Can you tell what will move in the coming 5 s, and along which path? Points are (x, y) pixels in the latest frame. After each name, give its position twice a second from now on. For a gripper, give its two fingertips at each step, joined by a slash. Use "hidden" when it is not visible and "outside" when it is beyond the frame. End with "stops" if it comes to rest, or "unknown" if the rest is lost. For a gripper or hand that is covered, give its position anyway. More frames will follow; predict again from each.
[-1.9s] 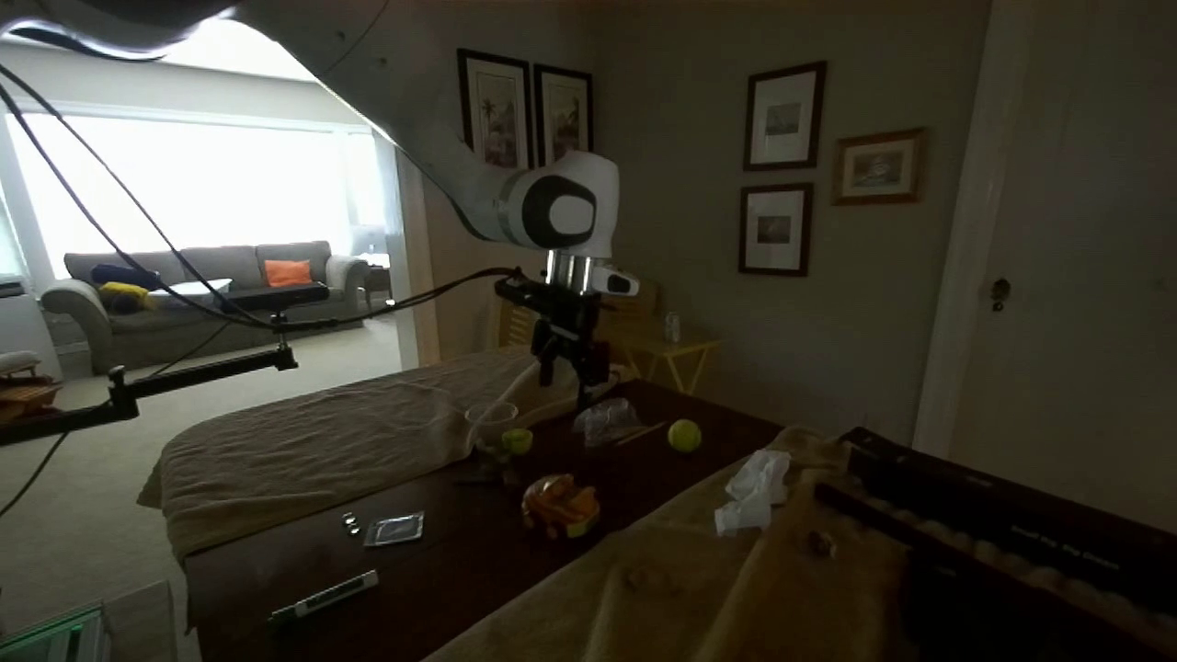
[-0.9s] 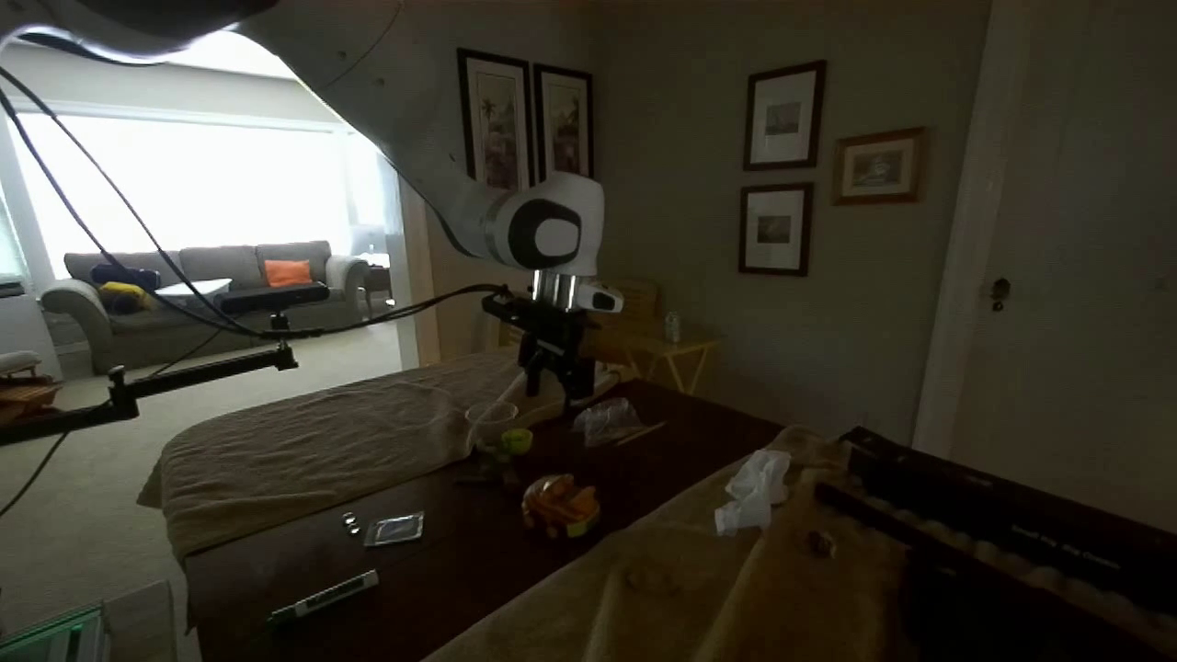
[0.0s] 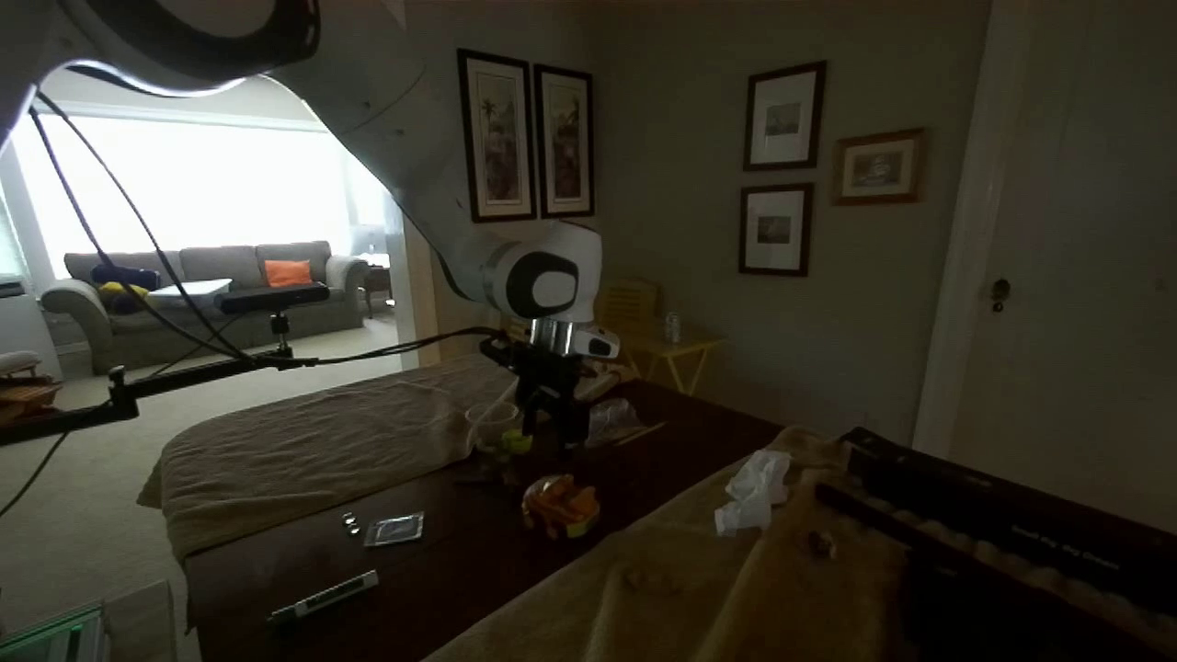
orange toy car: (561, 506) (557, 506) (552, 501) (548, 497) (557, 484) (583, 478) (614, 451) (622, 426) (623, 426) (613, 416) (585, 414)
gripper: (564, 459)/(530, 436) (554, 485)/(529, 465) (545, 481)/(537, 474) (544, 475)/(538, 471) (546, 467)/(543, 465) (570, 461)/(568, 459) (601, 435)/(599, 432) (611, 402)/(609, 399) (616, 405)/(614, 401) (607, 392)/(605, 389) (581, 380)/(580, 376)

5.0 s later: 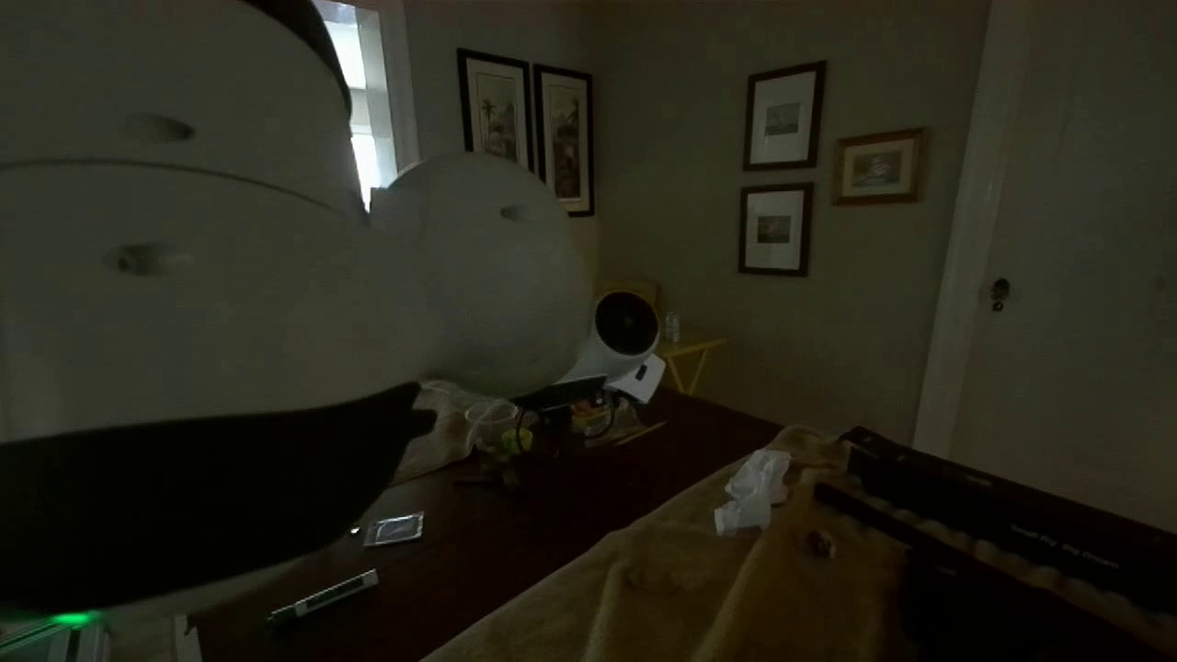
orange toy car: (585, 414) (579, 412) (568, 418) (583, 430) (600, 435) (609, 434) (610, 436) (605, 438) (600, 444) (596, 451) (595, 457)
gripper: (581, 380)/(580, 376) (557, 391)/(557, 387) (564, 393)/(564, 388) (581, 410)/(580, 406) (593, 422)/(591, 419) (603, 419)/(601, 416) (603, 418)/(601, 415) (598, 418)/(596, 415) (596, 422)/(594, 419) (592, 431)/(591, 427) (589, 438)/(587, 434)

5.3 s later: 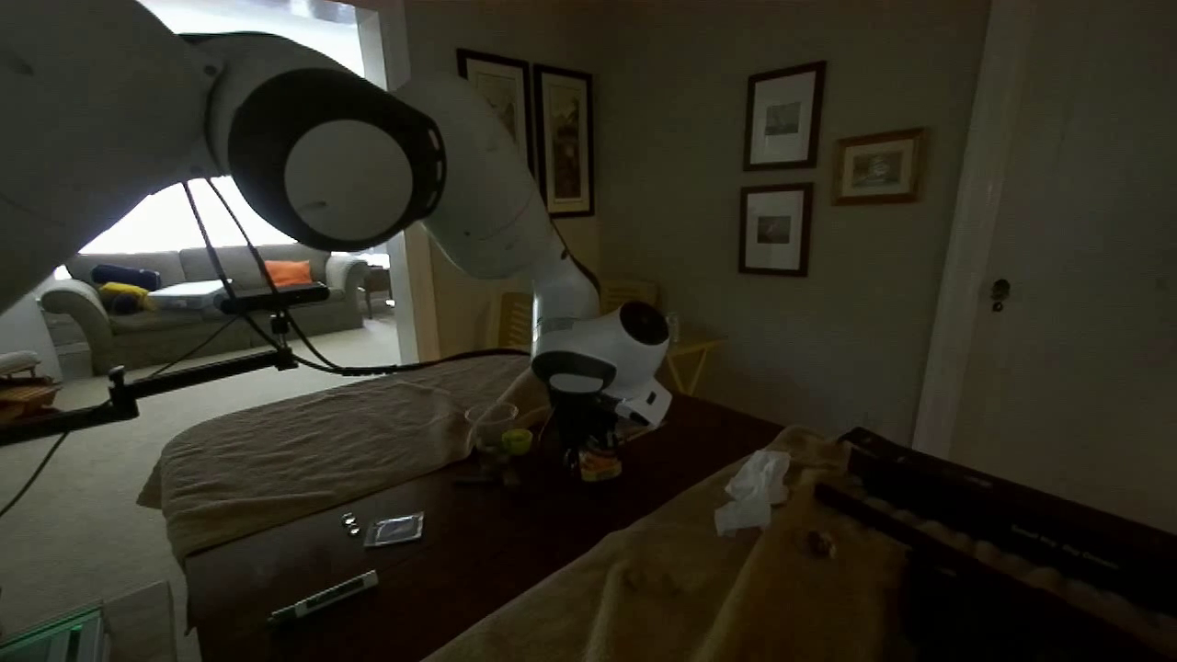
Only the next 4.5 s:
orange toy car: (594, 460) (594, 466) (587, 474) (557, 499) (522, 520) (521, 534) (563, 491) (582, 472) (600, 452) (618, 434)
thin wooden stick: (640, 434) (640, 434) hidden (640, 434) (640, 434) (640, 434) (640, 434) (652, 437) (664, 439) (675, 441)
gripper: (590, 439)/(588, 435) (591, 443)/(590, 440) (583, 454)/(583, 450) (558, 475)/(559, 471) (523, 503)/(528, 487) (505, 519)/(519, 472) (533, 481)/(542, 426) (535, 455)/(538, 404) (521, 456)/(521, 408) (514, 464)/(510, 417)

